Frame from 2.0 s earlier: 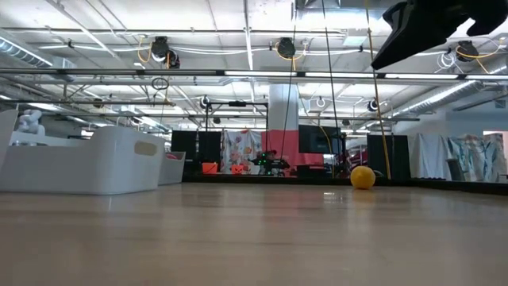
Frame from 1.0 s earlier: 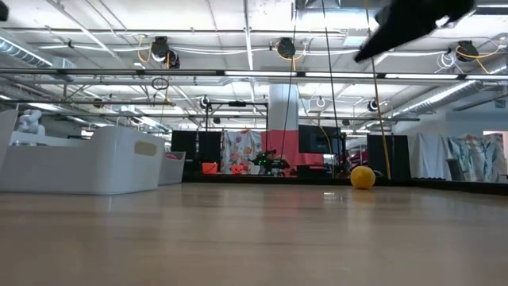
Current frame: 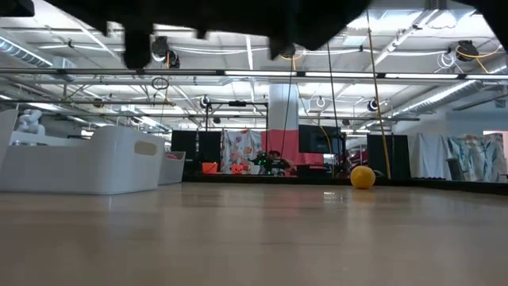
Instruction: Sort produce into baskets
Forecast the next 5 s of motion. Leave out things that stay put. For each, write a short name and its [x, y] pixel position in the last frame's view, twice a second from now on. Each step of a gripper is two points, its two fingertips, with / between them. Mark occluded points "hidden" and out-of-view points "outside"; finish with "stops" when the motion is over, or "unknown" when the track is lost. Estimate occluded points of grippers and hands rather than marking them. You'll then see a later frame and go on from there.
yellow round fruit: [363, 177] [363, 177] [363, 177] [363, 177] [363, 177] [363, 177] [363, 177] [363, 177] [351, 176] [337, 175] [236, 101]
robot's left gripper: outside outside outside outside [28, 81]/outside [124, 53]/[111, 55] [146, 52]/[156, 43] [144, 70]/[160, 68] [149, 59]/[163, 58] stops
robot's right gripper: outside outside outside outside [212, 101]/[212, 101] [344, 110]/[344, 110] [348, 136]/[363, 140] [342, 165]/[369, 167] [344, 181]/[371, 180] [341, 179]/[355, 178] [235, 81]/[243, 103]

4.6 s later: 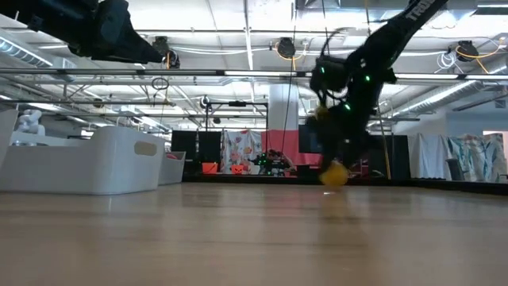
yellow round fruit: [334, 175] [212, 83] [65, 40] hidden hidden hidden hidden hidden hidden hidden hidden
robot's left gripper: [150, 60]/[163, 58] [150, 61]/[164, 59] [147, 61]/[164, 59] [149, 64]/[165, 63] [149, 65]/[164, 64] [151, 67]/[165, 66] [162, 75]/[174, 73] [190, 42]/[198, 30] [163, 15]/outside [155, 49]/[154, 30] [150, 80]/[149, 61]
robot's right gripper: [327, 176]/[340, 177] [220, 58]/[226, 83] outside/[29, 9] outside outside outside/[25, 83] [147, 2]/[156, 38] [248, 5]/[246, 16] [305, 34]/[303, 40] [337, 43]/[335, 51] [367, 78]/[364, 87]

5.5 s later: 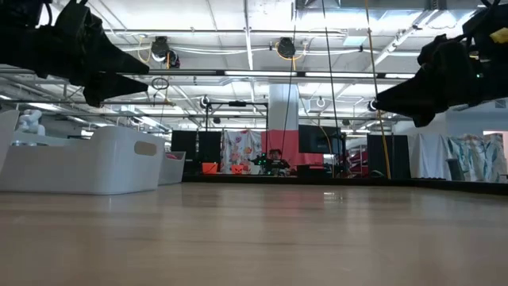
robot's left gripper: [149, 86]/[149, 69] [148, 89]/[147, 70] [142, 79]/[135, 57] [134, 90]/[129, 73] [132, 97]/[128, 78] stops
robot's right gripper: [376, 100]/[374, 108] [384, 89]/[381, 96] [393, 80]/[388, 88] [404, 74]/[393, 83] [401, 83]/[391, 90] stops

